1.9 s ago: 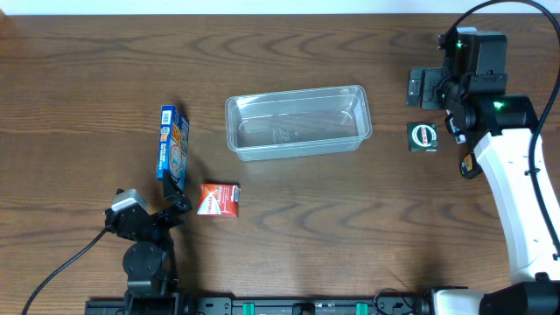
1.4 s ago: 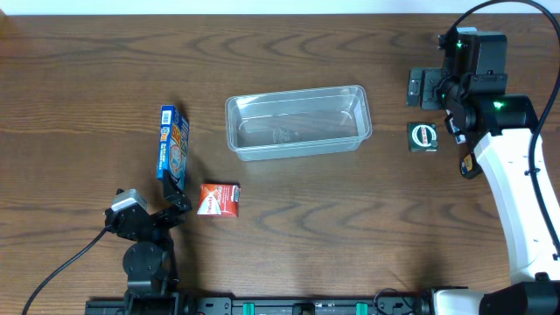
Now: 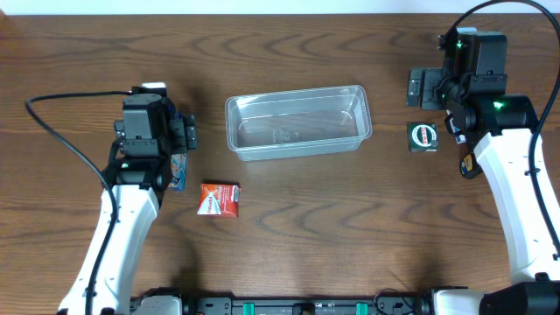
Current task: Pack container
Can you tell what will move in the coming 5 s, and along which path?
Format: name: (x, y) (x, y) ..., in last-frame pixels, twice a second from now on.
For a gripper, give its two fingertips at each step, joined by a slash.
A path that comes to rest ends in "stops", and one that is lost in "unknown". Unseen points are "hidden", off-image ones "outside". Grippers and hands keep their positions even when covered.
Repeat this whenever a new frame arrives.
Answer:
blue Kool Fever box: (173, 145) (173, 145) (173, 145) (173, 146) (174, 146) (174, 147) (170, 128) (200, 103) (250, 93) (277, 96) (278, 107)
robot's left gripper: (136, 121)/(182, 118) (141, 127)/(186, 126) (158, 131)/(180, 131) (152, 132)/(174, 131) (161, 131)/(173, 131) (163, 131)/(170, 131) (155, 114)/(162, 114) (185, 82)/(192, 85) (248, 85)/(251, 89) (273, 82)/(274, 85) (276, 102)/(276, 103)

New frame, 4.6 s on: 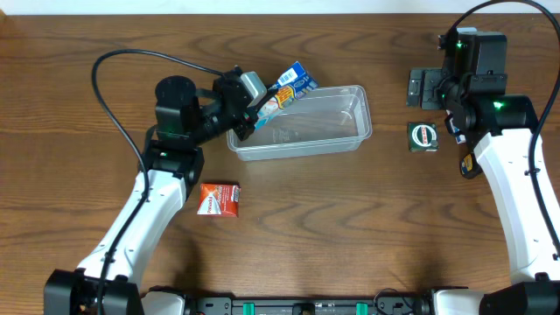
blue Kool Fever box: (280, 98) (277, 109) (275, 120) (282, 127) (282, 134) (278, 134) stops
robot's left gripper: (275, 86)/(276, 88) (276, 103)/(276, 104) (277, 112)/(277, 113) (286, 120)/(286, 120) (290, 128)/(290, 129) (283, 122)/(290, 139) (278, 111)/(283, 120) (270, 120)/(271, 120) (252, 123)/(253, 123) (261, 86)/(262, 86) (273, 99)/(273, 99)

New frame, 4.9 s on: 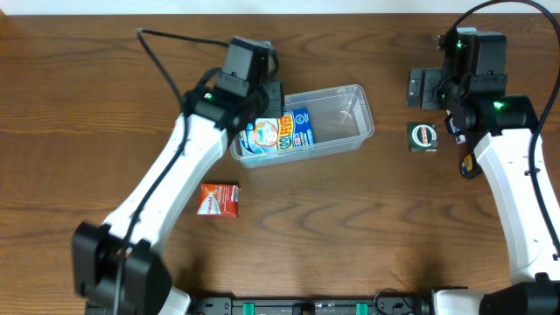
robot's left gripper: (273, 94)/(274, 94) (273, 111)/(274, 111) (188, 93)/(189, 93) (140, 131)/(155, 122) (178, 185)/(193, 177) (202, 215)/(212, 206) (208, 220)/(233, 188) (204, 211)/(223, 175) (203, 226)/(221, 190) (205, 224)/(221, 190) (207, 218)/(220, 193)

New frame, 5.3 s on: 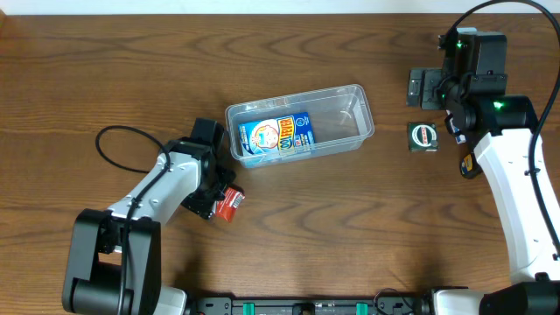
red Panadol box: (224, 200) (212, 195) (200, 156) (229, 97) (276, 82) (321, 83) (332, 105) (330, 119) (329, 123) (328, 126) (327, 128)
robot's left gripper: (208, 209)/(224, 186) (194, 194)/(216, 178) (184, 148)/(208, 136) (198, 86)/(224, 76) (281, 69)/(305, 65) (320, 76)/(343, 74) (326, 100)/(348, 100) (322, 109)/(344, 108) (323, 116)/(344, 115) (319, 117)/(339, 114) (317, 123)/(336, 120)

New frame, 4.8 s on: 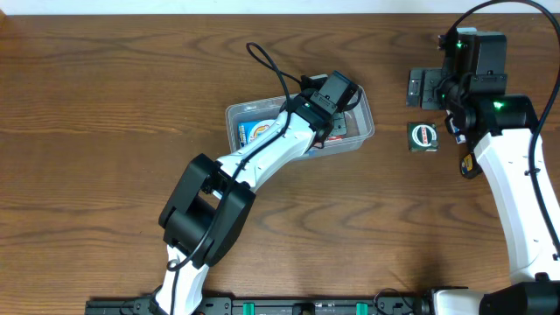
robot's left gripper: (316, 123)/(336, 120) (316, 125)/(335, 122) (311, 127)/(337, 123) (322, 123)/(329, 122) (337, 120)/(338, 120) (336, 124)/(336, 124) (332, 129)/(333, 130) (334, 128)/(335, 128) (332, 131)/(333, 132) (319, 130)/(320, 130) (301, 112)/(302, 113)

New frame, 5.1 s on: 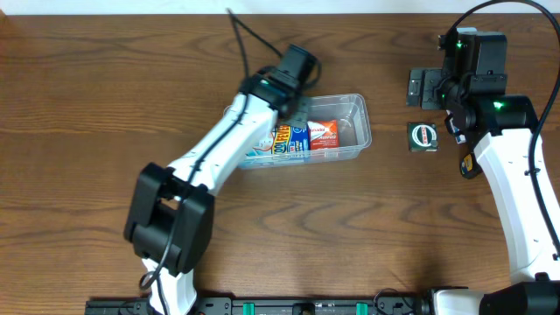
robot's left gripper: (289, 109)/(290, 109) (203, 94)/(206, 94) (124, 96)/(167, 79) stops
robot's right gripper: (414, 78)/(463, 78) (414, 78)/(463, 78) (414, 78)/(463, 78) (414, 78)/(463, 78) (434, 100)/(485, 101) (508, 116)/(555, 137) (488, 125)/(531, 139) (473, 142)/(498, 148) (473, 146)/(492, 150) (470, 146)/(494, 151) (463, 151)/(487, 155)

